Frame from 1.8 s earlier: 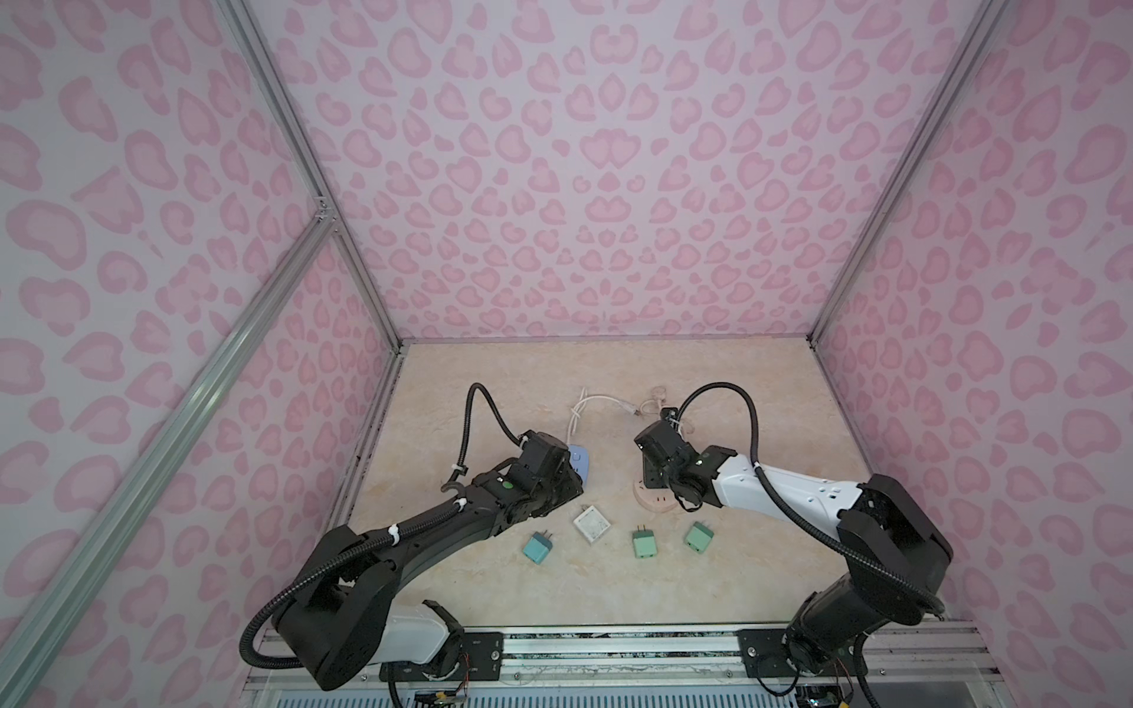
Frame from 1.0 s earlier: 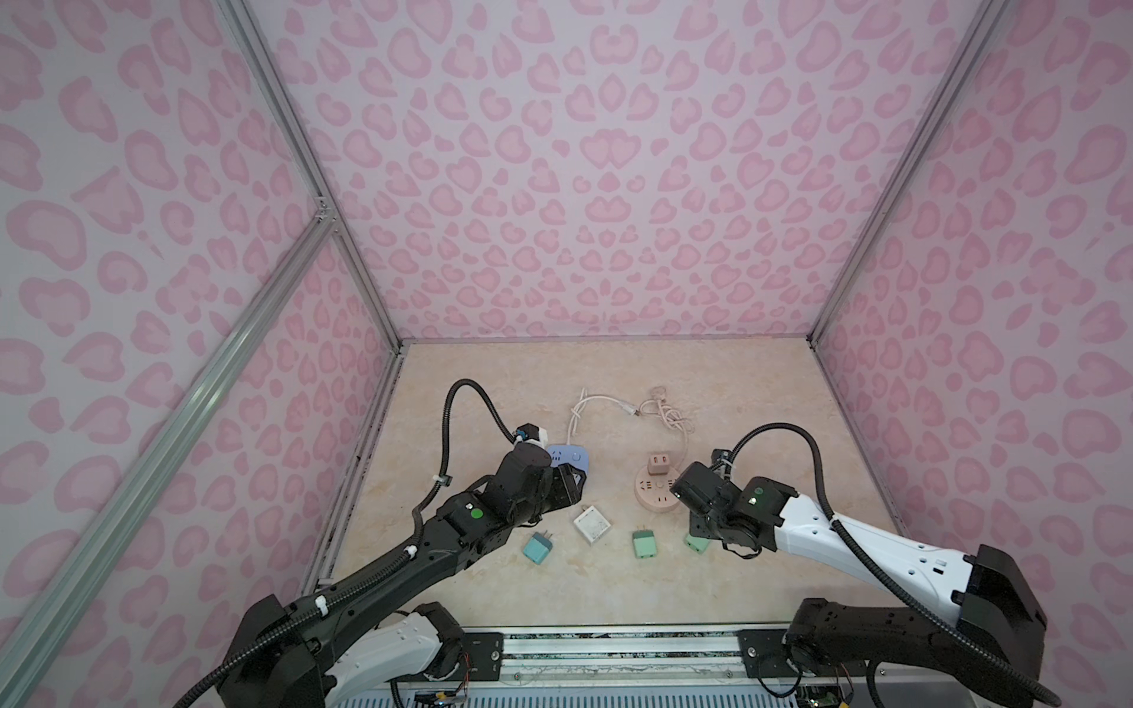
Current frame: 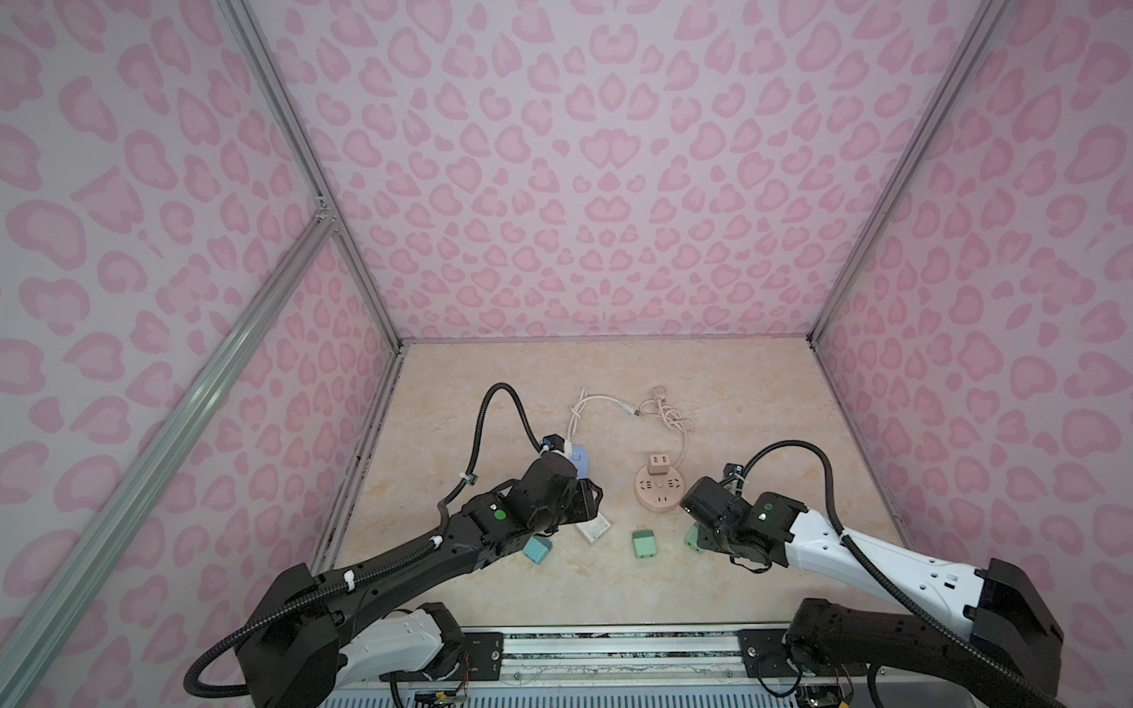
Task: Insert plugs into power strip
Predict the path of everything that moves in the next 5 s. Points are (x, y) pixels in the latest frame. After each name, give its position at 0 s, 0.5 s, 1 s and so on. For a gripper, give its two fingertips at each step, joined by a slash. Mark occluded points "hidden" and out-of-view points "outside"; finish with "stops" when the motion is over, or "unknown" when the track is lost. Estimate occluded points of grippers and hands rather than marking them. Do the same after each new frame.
green plug adapter: (699, 536) hidden hidden hidden hidden (645, 537) (637, 529) (634, 524) (633, 523) (632, 521) (628, 505)
robot's left gripper: (581, 496)/(602, 493) (579, 499)/(600, 495) (576, 503)/(597, 499) (578, 501)/(598, 497) (589, 503)/(609, 498) (616, 509)/(632, 502) (622, 516)/(637, 509) (625, 519)/(640, 513) (627, 519)/(639, 514) (630, 518)/(638, 514) (619, 505)/(628, 501)
robot's right gripper: (705, 528)/(730, 533) (690, 533)/(715, 538) (692, 539)/(713, 544) (690, 537)/(706, 538) (654, 541)/(668, 533) (640, 544)/(653, 534) (633, 536)/(646, 526) (627, 533)/(640, 523) (629, 529)/(641, 520) (628, 530)/(641, 520) (625, 517)/(644, 505)

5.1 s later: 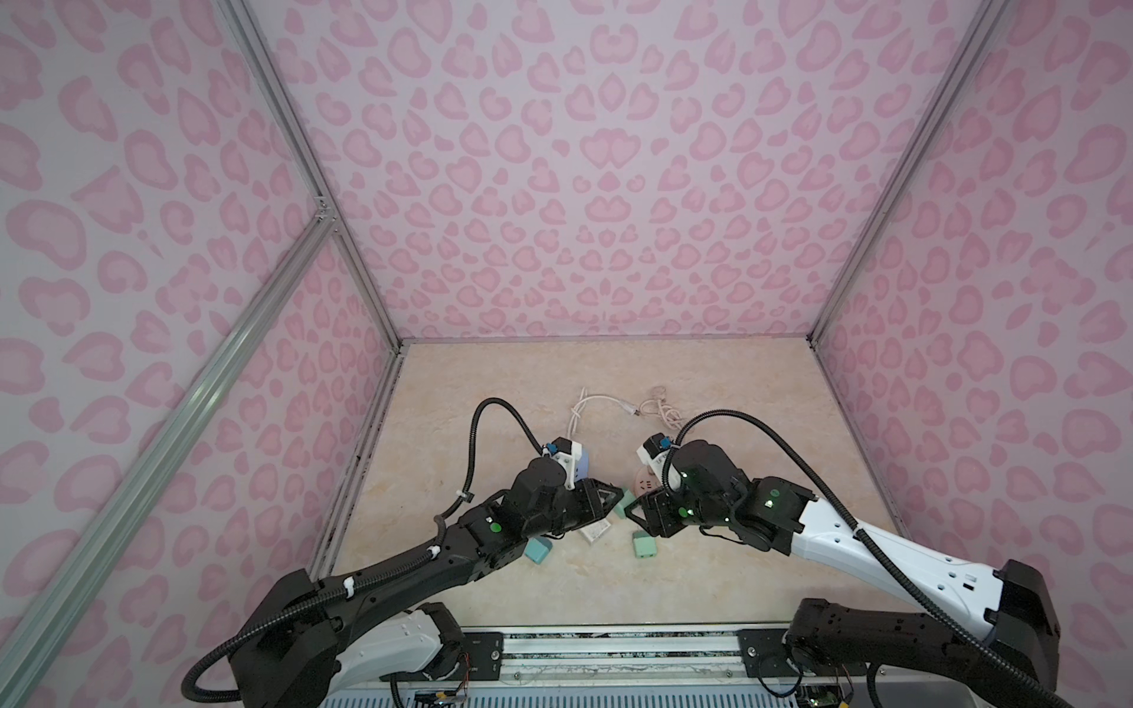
green plug adapter: (627, 501) (612, 460) (620, 444) (616, 440) (609, 439) (611, 447) (619, 447) (619, 440) (658, 456) (703, 475) (710, 483)
robot's left gripper: (613, 497)/(622, 493) (597, 458)/(604, 453) (609, 445)/(613, 439) (606, 439)/(609, 433) (596, 441)/(600, 436) (598, 448)/(603, 443) (608, 449)/(613, 444) (608, 444)/(612, 438) (559, 441)/(582, 426) (538, 472)/(573, 467) (555, 491)/(589, 486)
robot's right gripper: (626, 512)/(646, 502) (646, 464)/(659, 470) (633, 443)/(638, 450) (629, 436)/(633, 442) (631, 440)/(635, 447) (621, 454)/(626, 460) (616, 448)/(618, 453) (618, 441)/(618, 444) (641, 461)/(645, 464) (704, 474)/(714, 475) (709, 479)/(719, 479)

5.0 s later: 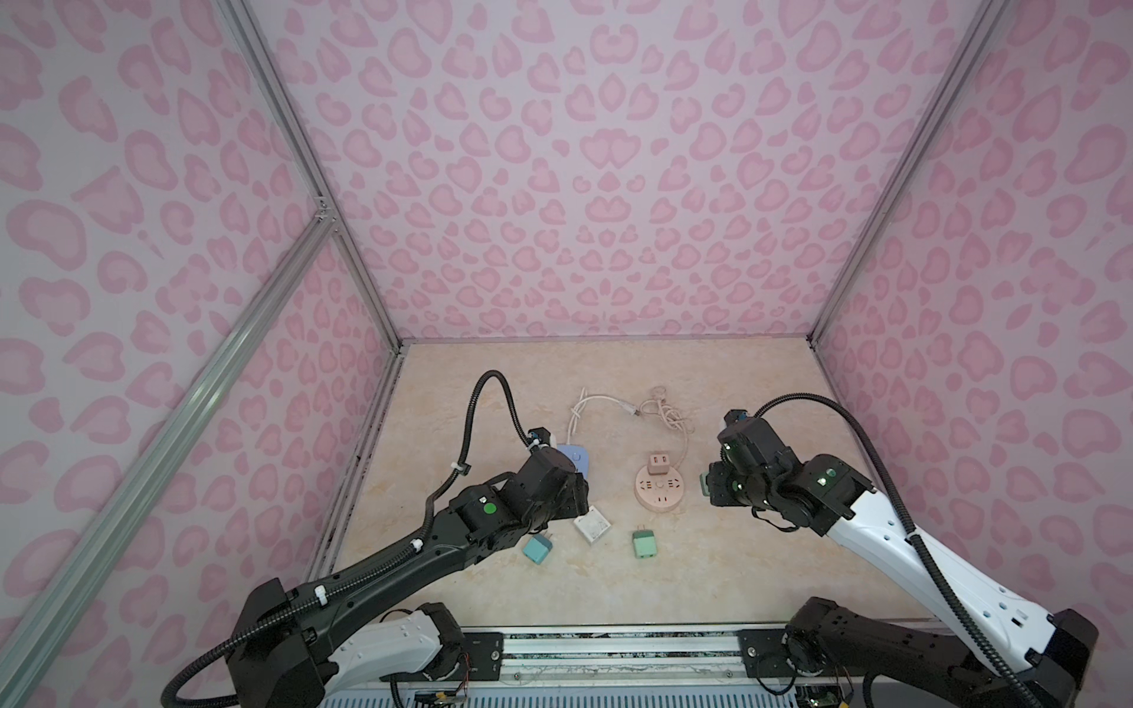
robot's right gripper: (710, 479)/(720, 479) (688, 477)/(698, 477) (677, 475)/(686, 474) stops

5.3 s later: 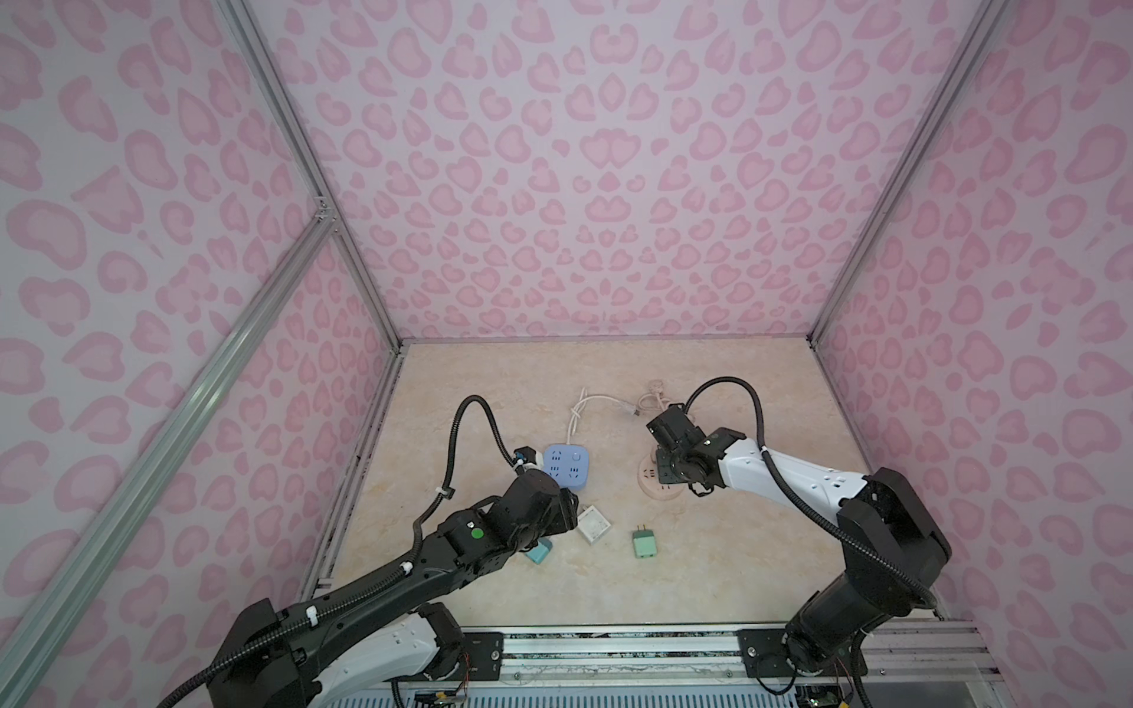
green plug adapter: (644, 543) (644, 543) (644, 543) (644, 543) hidden hidden hidden hidden (623, 538) stops
round pink power strip: (662, 478) (671, 499) hidden hidden hidden (674, 504) (674, 504) (674, 504) (674, 504) hidden hidden
pink plug adapter: (662, 453) hidden hidden hidden hidden (673, 480) stops
robot's left gripper: (548, 505)/(577, 499) (547, 505)/(577, 498) (545, 502)/(575, 495) (535, 498)/(566, 491) (536, 501)/(568, 494) (538, 502)/(568, 496) (540, 505)/(570, 499) (544, 508)/(573, 502) (571, 518)/(596, 515) (601, 530)/(621, 528) (609, 532)/(621, 531)
robot's right gripper: (672, 468)/(681, 467) (684, 492)/(693, 491) (682, 493)/(698, 490) (664, 508)/(684, 502) (639, 539)/(659, 532) (629, 546)/(653, 538) (638, 549)/(658, 544) (636, 546)/(648, 543) (625, 548)/(637, 539) (614, 544)/(625, 534) (611, 545)/(622, 535)

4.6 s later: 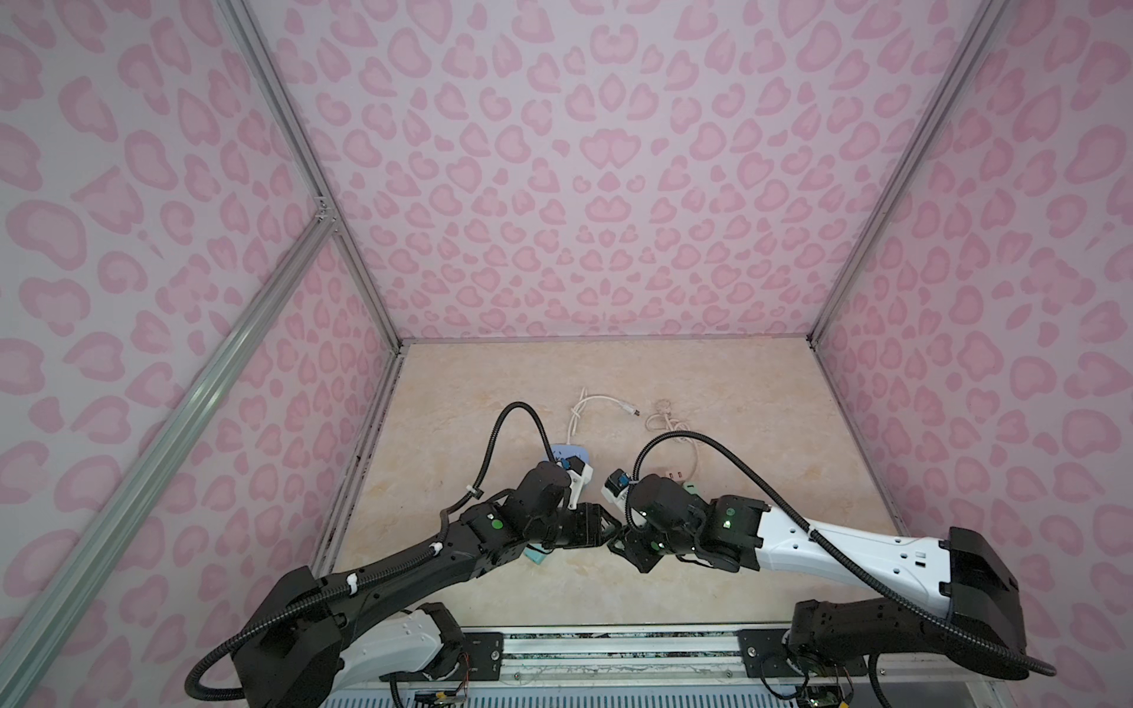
green plug adapter: (618, 535) (620, 535) (610, 521) (600, 494) (603, 473) (608, 465) (612, 458) (613, 459) (610, 462) stops
robot's left gripper: (603, 531)/(621, 529) (613, 531)/(619, 530) (603, 520)/(613, 518) (582, 482)/(590, 478) (595, 470)/(602, 465) (595, 464)/(601, 459) (604, 454)/(609, 449) (597, 454)/(602, 450) (599, 458)/(604, 454) (599, 454)/(603, 450) (594, 462)/(606, 453)
robot's right gripper: (612, 544)/(622, 534) (613, 545)/(624, 535) (611, 535)/(629, 522) (623, 503)/(643, 497) (613, 481)/(626, 484) (618, 471)/(627, 476) (618, 465)/(625, 472) (626, 463)/(629, 470) (623, 460)/(624, 464) (607, 452)/(606, 454) (604, 460)/(603, 463)

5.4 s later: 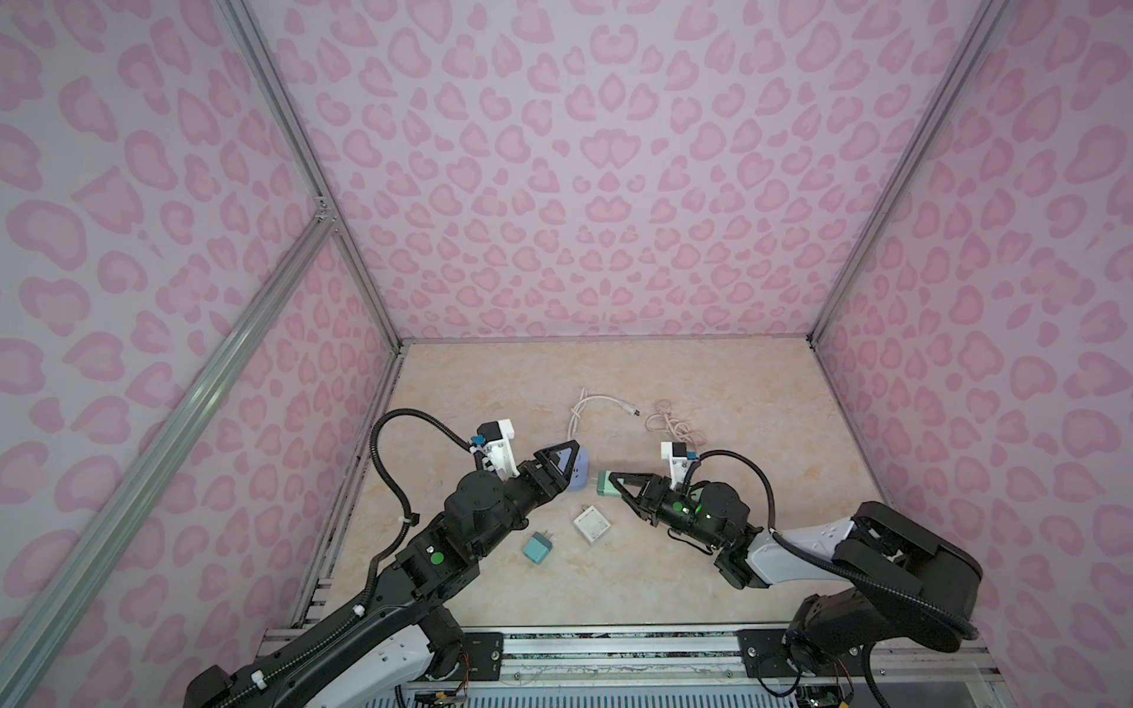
green plug adapter: (609, 483) (638, 476) (674, 485) (674, 487) hidden hidden hidden hidden hidden hidden hidden
robot's left gripper: (559, 456)/(577, 445) (549, 465)/(572, 455) (552, 470)/(576, 461) (551, 473)/(575, 465) stops
robot's right gripper: (611, 477)/(612, 481) (637, 458)/(643, 461) (675, 480)/(684, 479) (666, 485)/(676, 484) (660, 487)/(669, 485) (660, 491)/(669, 489) (664, 494)/(673, 492) stops

